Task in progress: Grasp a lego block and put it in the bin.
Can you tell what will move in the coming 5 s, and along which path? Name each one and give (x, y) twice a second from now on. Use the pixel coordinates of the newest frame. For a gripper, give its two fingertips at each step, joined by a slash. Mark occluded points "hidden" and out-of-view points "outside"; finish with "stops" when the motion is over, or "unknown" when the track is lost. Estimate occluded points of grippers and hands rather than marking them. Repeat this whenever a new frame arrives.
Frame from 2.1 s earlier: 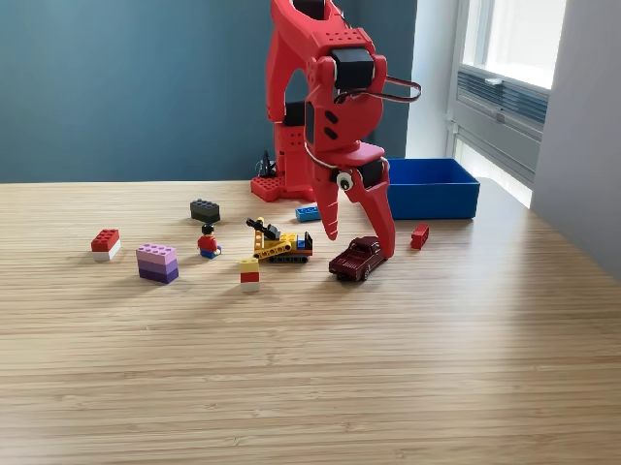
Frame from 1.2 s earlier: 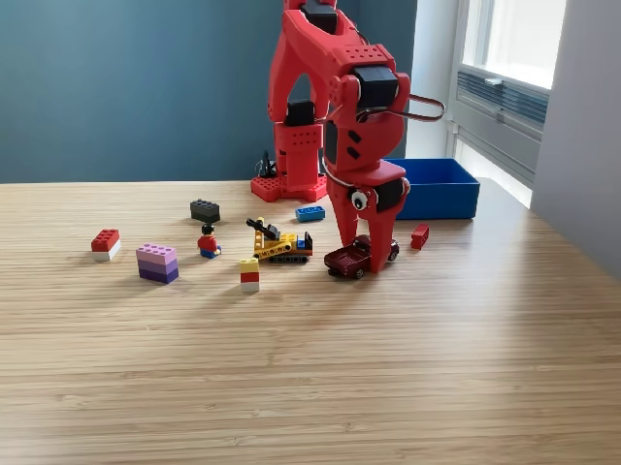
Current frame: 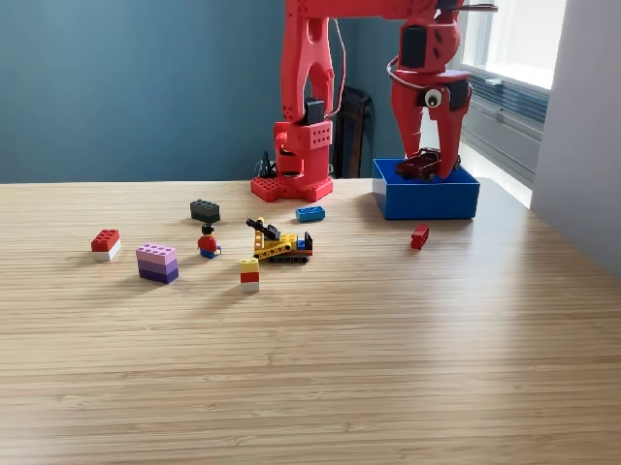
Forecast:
dark red toy pickup truck: (427, 165) (442, 151) (434, 170) (427, 186) (421, 189) stops
gripper: (420, 172)/(436, 176) (437, 159)/(453, 162) (424, 159)/(440, 163) (425, 157)/(444, 161) (435, 157)/(447, 159) (397, 173)/(404, 177) (365, 180)/(371, 184) (366, 181)/(371, 185) (343, 188)/(347, 192) (279, 199)/(277, 203) (230, 200)/(224, 204)

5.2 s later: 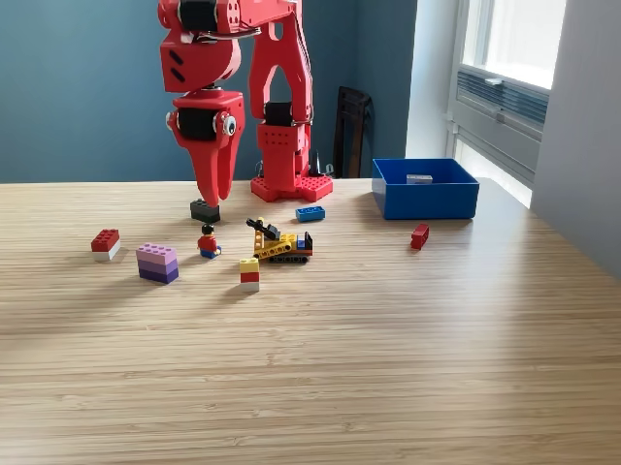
black lego block: (205, 211) (205, 211) (205, 211) (204, 211) (202, 210) (205, 208) (196, 188) (255, 165) (351, 177) (426, 170) (443, 162)
gripper: (223, 202)/(216, 206) (215, 187)/(207, 190) (207, 188)/(200, 190) (222, 204)/(214, 209) (200, 207)/(189, 212) (212, 215)/(207, 218) (201, 200)/(196, 202) (246, 163)/(243, 164) (367, 189)/(369, 192) (432, 174)/(438, 177) (440, 168)/(447, 170)

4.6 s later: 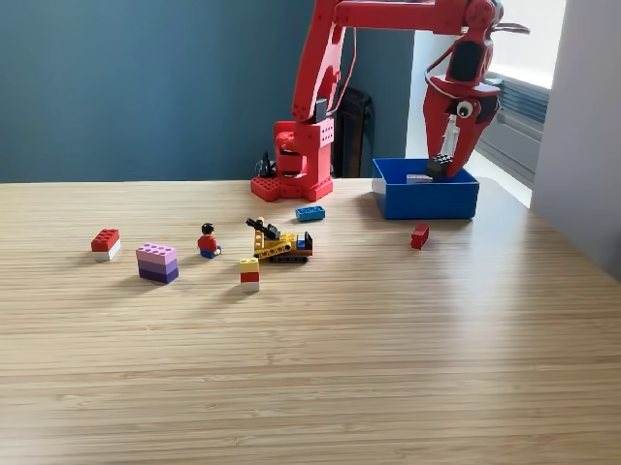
gripper: (437, 173)/(443, 176) (440, 168)/(447, 170) (437, 164)/(450, 169) (433, 174)/(433, 174) (370, 193)/(370, 193) (347, 196)/(347, 196) (347, 196)/(347, 196) (319, 199)/(319, 199) (242, 203)/(242, 203) (170, 203)/(170, 203) (124, 202)/(103, 204)

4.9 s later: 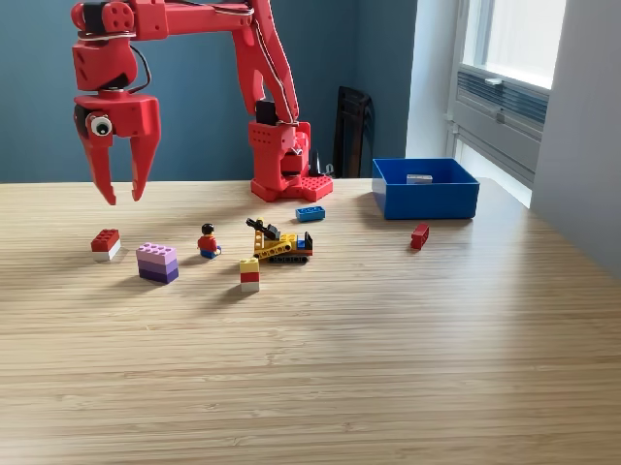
red and white lego block: (106, 245) (106, 245) (106, 245) (107, 245) (108, 244) (110, 245) (112, 246) (141, 236) (170, 226) (280, 191) (354, 174)
gripper: (132, 203)/(117, 205) (112, 203)/(86, 205) (129, 234)/(104, 239) (118, 232)/(91, 237) (109, 227)/(82, 232) (122, 238)/(96, 244) (128, 241)/(106, 247) (128, 240)/(119, 242) (164, 225)/(156, 229) (249, 196)/(245, 200) (399, 155)/(403, 157)

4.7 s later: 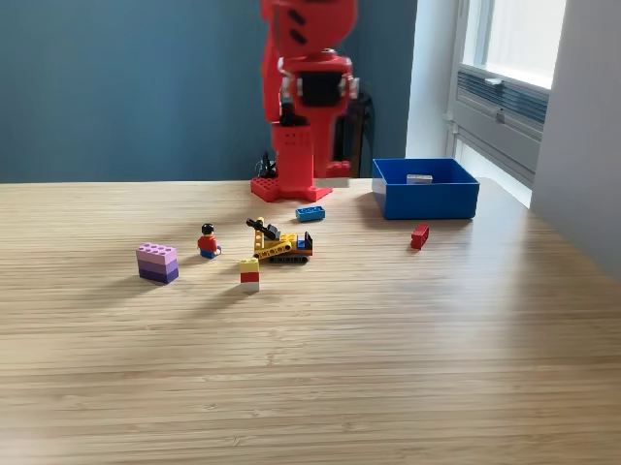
red and white lego block: (333, 174) (369, 174) (404, 174) (417, 183) (412, 188) stops
gripper: (321, 174)/(320, 177) (417, 151)/(422, 153) (422, 146)/(428, 148) (422, 147)/(446, 153) (417, 151)/(427, 155) (374, 163)/(379, 167) (365, 165)/(369, 169) (346, 176)/(350, 181) (312, 201)/(318, 207) (257, 215)/(258, 223) (253, 247)/(253, 262)

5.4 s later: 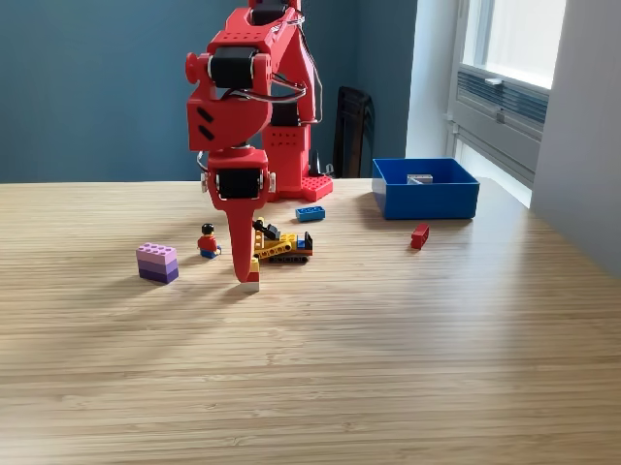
yellow, red and white lego stack: (249, 275) (249, 272) (248, 267) (257, 255) (319, 216) (412, 164) (426, 155) (435, 154) (438, 165) (442, 176) (443, 183)
gripper: (243, 266)/(240, 282) (244, 274)/(243, 286) (244, 275)/(242, 280) (245, 265)/(242, 270) (312, 216)/(313, 219) (406, 172)/(411, 175) (428, 156)/(435, 159) (421, 160)/(444, 167) (428, 157)/(440, 161) (393, 169)/(398, 172) (382, 172)/(387, 174)

